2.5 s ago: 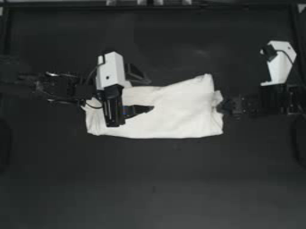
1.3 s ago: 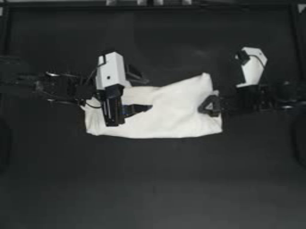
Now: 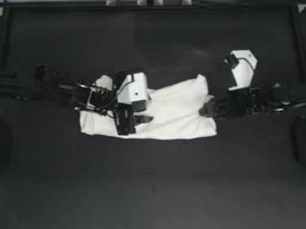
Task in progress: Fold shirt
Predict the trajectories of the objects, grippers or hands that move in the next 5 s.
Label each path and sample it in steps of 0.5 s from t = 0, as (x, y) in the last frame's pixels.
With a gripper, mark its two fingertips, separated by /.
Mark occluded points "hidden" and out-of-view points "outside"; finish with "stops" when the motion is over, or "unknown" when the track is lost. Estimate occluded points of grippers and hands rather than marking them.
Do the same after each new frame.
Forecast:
white shirt: (149, 109) (156, 107) (162, 106) (167, 106) (169, 107) (171, 107) (171, 107) (180, 103) (180, 102) (178, 101) (174, 102)
robot's left gripper: (154, 98)/(156, 127) (157, 105)/(159, 125) (169, 107)/(170, 127) (178, 105)/(179, 133) (176, 97)/(177, 127) (151, 80)/(155, 112) (130, 93)/(133, 124) (143, 101)/(145, 130) (164, 103)/(165, 132) (169, 103)/(171, 132) (159, 91)/(162, 122)
robot's right gripper: (201, 114)/(201, 114) (199, 110)/(200, 109) (200, 99)/(201, 99) (200, 95)/(201, 95) (209, 96)/(210, 95) (212, 97)/(213, 96) (212, 96)/(213, 96) (214, 90)/(215, 90) (200, 79)/(201, 79) (181, 78)/(182, 78) (179, 80)/(180, 79)

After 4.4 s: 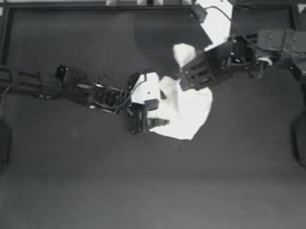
white shirt: (179, 100) (175, 101) (171, 103) (168, 105) (167, 105) (166, 106) (166, 106) (166, 106) (166, 106) (165, 106) (163, 106)
robot's left gripper: (170, 103)/(171, 132) (163, 94)/(165, 125) (135, 79)/(140, 112) (115, 79)/(121, 111) (111, 78)/(117, 110) (106, 61)/(115, 96) (140, 57)/(148, 91) (159, 60)/(167, 92) (157, 64)/(165, 94) (155, 70)/(161, 99) (149, 79)/(155, 107)
robot's right gripper: (182, 77)/(183, 77) (180, 79)/(181, 79) (170, 80)/(171, 80) (155, 87)/(156, 86) (136, 96)/(159, 82) (150, 87)/(167, 69) (182, 103)/(191, 80) (189, 123)/(195, 98) (184, 128)/(190, 105) (180, 126)/(188, 105) (174, 132)/(181, 110)

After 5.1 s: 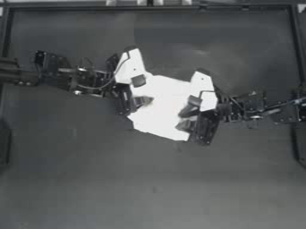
white shirt: (163, 106) (156, 117) (152, 128) (150, 130) stops
robot's left gripper: (148, 80)/(154, 109) (140, 93)/(146, 122) (136, 107)/(141, 136) (141, 91)/(146, 123) (147, 90)/(149, 120) (149, 99)/(149, 121) (147, 101)/(147, 128) (147, 109)/(147, 134) (146, 109)/(147, 135) (145, 104)/(146, 132) (141, 123)/(138, 153)
robot's right gripper: (174, 133)/(181, 111) (172, 146)/(178, 123) (172, 163)/(176, 139) (167, 158)/(167, 131) (165, 148)/(163, 121) (161, 152)/(159, 125) (160, 148)/(160, 122) (159, 148)/(160, 123) (158, 149)/(158, 124) (159, 140)/(159, 114) (160, 124)/(162, 98)

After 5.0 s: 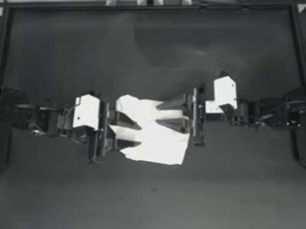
robot's left gripper: (141, 123)/(138, 153) (141, 129)/(138, 158) (138, 132)/(136, 159) (136, 136)/(134, 162) (136, 128)/(134, 156) (128, 109)/(128, 139) (117, 105)/(117, 135) (107, 107)/(108, 137) (99, 106)/(100, 137) (93, 104)/(94, 136) (86, 103)/(87, 134)
robot's right gripper: (160, 125)/(161, 99) (158, 126)/(159, 101) (160, 128)/(162, 105) (160, 129)/(162, 106) (159, 127)/(160, 104) (160, 130)/(159, 104) (169, 138)/(169, 110) (180, 138)/(181, 109) (189, 139)/(191, 110) (200, 136)/(202, 106) (210, 133)/(212, 103)

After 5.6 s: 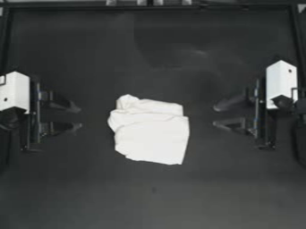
robot's left gripper: (78, 102)/(80, 134) (73, 101)/(74, 133) (65, 99)/(66, 131) (56, 98)/(56, 131) (51, 97)/(52, 131) (49, 97)/(50, 131) (47, 96)/(48, 130) (46, 96)/(46, 130) (39, 96)/(40, 130) (36, 96)/(36, 130) (32, 94)/(33, 128)
robot's right gripper: (214, 132)/(217, 102) (220, 132)/(222, 102) (221, 135)/(222, 104) (223, 134)/(223, 103) (227, 134)/(228, 102) (230, 134)/(231, 102) (236, 134)/(237, 102) (242, 132)/(242, 101) (245, 130)/(246, 99) (253, 127)/(254, 96) (261, 125)/(262, 95)

